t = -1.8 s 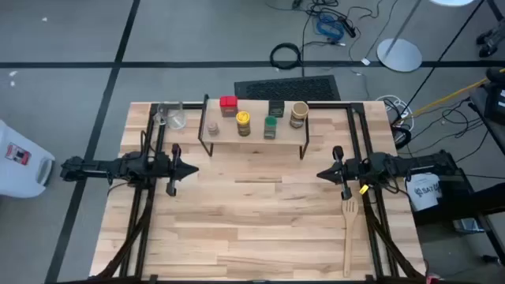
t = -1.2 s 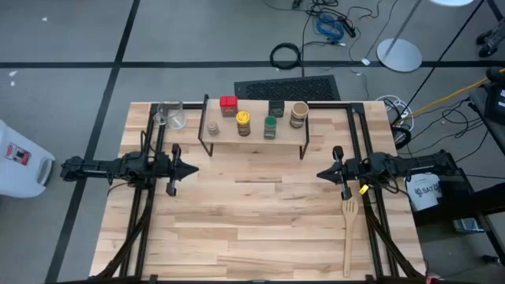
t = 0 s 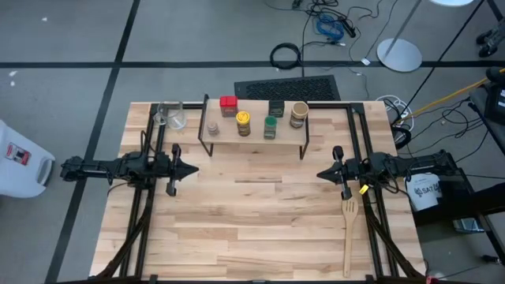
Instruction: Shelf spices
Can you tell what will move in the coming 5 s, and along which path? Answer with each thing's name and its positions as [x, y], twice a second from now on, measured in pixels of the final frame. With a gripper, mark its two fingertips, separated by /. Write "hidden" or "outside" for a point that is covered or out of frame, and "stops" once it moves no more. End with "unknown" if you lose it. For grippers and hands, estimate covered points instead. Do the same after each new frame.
robot's left gripper: [199, 170]/[199, 170] [199, 170]/[199, 170] [199, 170]/[199, 170] [199, 170]/[199, 170] [199, 170]/[199, 170] [199, 170]/[199, 170] [199, 170]/[199, 171] [199, 170]/[199, 170] [199, 169]/[199, 169] [199, 168]/[199, 169] [190, 160]/[190, 161]

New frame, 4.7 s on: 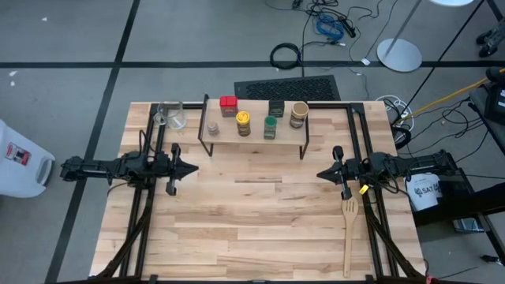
robot's left gripper: [199, 168]/[199, 169] [186, 154]/[186, 155] [196, 142]/[196, 142] [218, 154]/[218, 155] [216, 149]/[216, 150] [216, 148]/[216, 149] [214, 139]/[214, 139] [215, 143]/[215, 143] [211, 123]/[213, 133] [208, 114]/[212, 125] [221, 125]/[225, 137]
robot's right gripper: [317, 175]/[317, 175] [317, 175]/[317, 175] [318, 173]/[318, 173] [320, 167]/[320, 167] [335, 137]/[335, 137] [304, 154]/[304, 154] [304, 163]/[304, 163] stops

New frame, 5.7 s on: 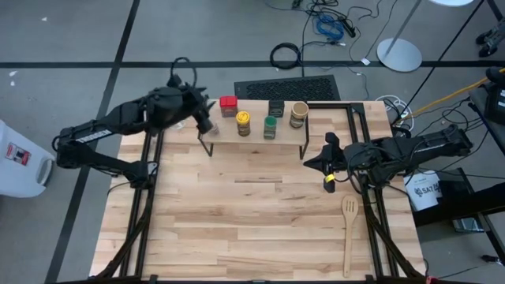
robot's left gripper: [207, 90]/[215, 103] [209, 119]/[213, 136] [211, 116]/[216, 134] [214, 119]/[217, 137] [212, 121]/[215, 136] [210, 124]/[212, 136] [212, 125]/[214, 135] [213, 124]/[216, 136] [212, 119]/[215, 133] [216, 118]/[219, 132] [216, 120]/[219, 133]

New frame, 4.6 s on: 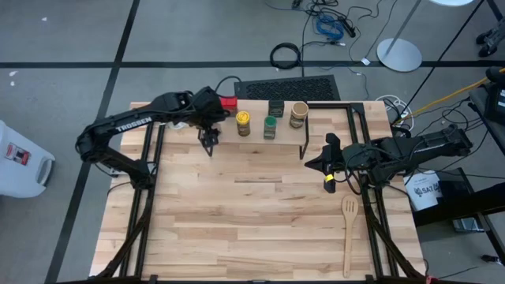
robot's left gripper: [216, 119]/[219, 132] [216, 120]/[218, 133] [215, 122]/[217, 131] [215, 126]/[217, 135] [215, 133]/[218, 143] [218, 159]/[220, 169] [224, 180]/[226, 190] [222, 186]/[225, 195] [222, 188]/[225, 198] [221, 190]/[224, 199] [221, 192]/[224, 202]
robot's right gripper: [305, 164]/[305, 164] [305, 164]/[305, 164] [305, 164]/[305, 164] [305, 164]/[305, 164] [305, 164]/[305, 164] [305, 164]/[305, 164] [305, 164]/[305, 164] [303, 164]/[303, 164] [298, 167]/[298, 167] [295, 171]/[295, 171] [293, 176]/[293, 176]

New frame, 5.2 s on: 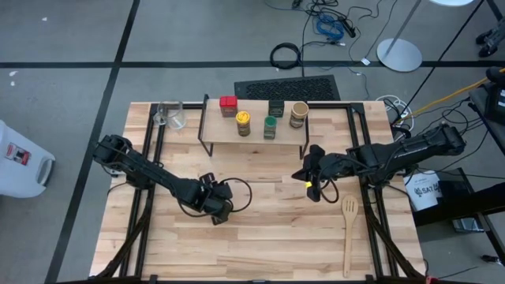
robot's left gripper: [222, 191]/[226, 204] [221, 193]/[225, 207] [202, 192]/[207, 207] [203, 197]/[209, 211] [209, 192]/[214, 204] [214, 191]/[218, 201] stops
robot's right gripper: [292, 176]/[292, 176] [280, 180]/[280, 180] [263, 190]/[263, 190] [247, 200]/[247, 192] [229, 211]/[228, 198] [227, 205]/[227, 193] [225, 202]/[225, 190] [224, 206]/[223, 193] [222, 204]/[221, 191] stops

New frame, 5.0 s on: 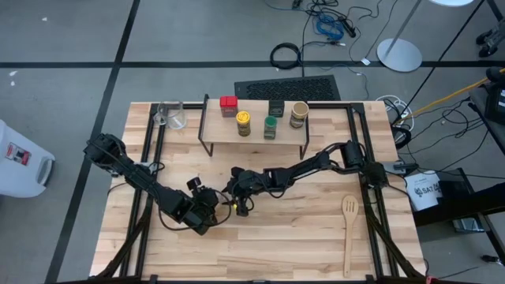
robot's right gripper: [222, 202]/[222, 192] [221, 202]/[221, 194] [222, 203]/[221, 197] [222, 207]/[222, 195] [221, 206]/[220, 196] [222, 206]/[221, 199] [223, 208]/[222, 201] [224, 213]/[222, 203] [224, 214]/[222, 205] [224, 215]/[223, 207] [233, 212]/[231, 203]

